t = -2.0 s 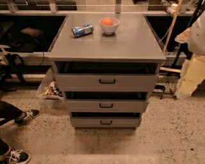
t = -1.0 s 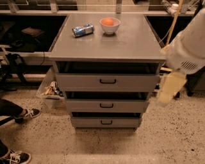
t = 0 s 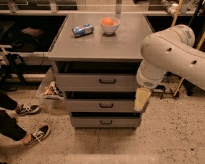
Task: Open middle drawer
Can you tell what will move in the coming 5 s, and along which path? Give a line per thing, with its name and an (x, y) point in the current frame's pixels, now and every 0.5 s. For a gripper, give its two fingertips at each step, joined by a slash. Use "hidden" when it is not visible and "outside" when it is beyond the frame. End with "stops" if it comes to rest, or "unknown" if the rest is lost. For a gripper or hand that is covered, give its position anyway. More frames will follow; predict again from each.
robot gripper: (137, 110)/(141, 69) (138, 118)/(141, 80) (139, 132)/(140, 100) (133, 126)/(137, 96) (132, 122)/(137, 93) (127, 121)/(133, 93) (119, 118)/(124, 94) (117, 119)/(122, 94) (116, 119)/(122, 95) (115, 119)/(121, 96) (116, 114)/(121, 96)

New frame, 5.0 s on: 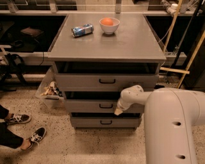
gray drawer with black handle: (106, 103) (106, 103) (106, 104) (106, 104) (106, 105) (106, 105) (106, 105) stops
robot gripper: (116, 114)/(121, 96) (117, 112)/(121, 96) (118, 112)/(121, 96) (118, 112)/(121, 97) (120, 114)/(121, 100) (119, 113)/(121, 100) (119, 114)/(121, 102) (120, 115)/(121, 102) (120, 116)/(122, 104) (120, 116)/(122, 104) (120, 117)/(122, 105)

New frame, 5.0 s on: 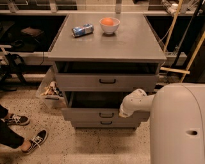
gray drawer with black handle: (106, 107) (106, 107) (106, 108) (107, 108) (107, 109) (106, 109) (106, 110) stops
robot gripper: (120, 117)/(122, 105) (120, 117)/(122, 106) (120, 118)/(122, 107) (121, 120)/(123, 109) (122, 121)/(123, 111) (121, 121)/(122, 111) (121, 122)/(123, 112) (122, 123)/(123, 113) (122, 124)/(123, 114) stops

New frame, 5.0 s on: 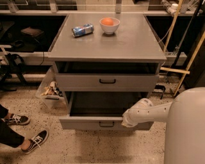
gray drawer with black handle: (106, 111) (106, 112) (106, 112) (106, 112) (106, 113) (106, 113) (106, 114) (106, 114) (106, 114) stops
robot gripper: (122, 125)/(123, 115) (123, 126)/(124, 116) (123, 126)/(124, 116) (123, 127)/(124, 117) (124, 128)/(125, 118) (124, 129)/(125, 120) (125, 130)/(126, 120) (124, 130)/(125, 121) (125, 131)/(126, 121) (125, 132)/(127, 122) (127, 134)/(128, 124)

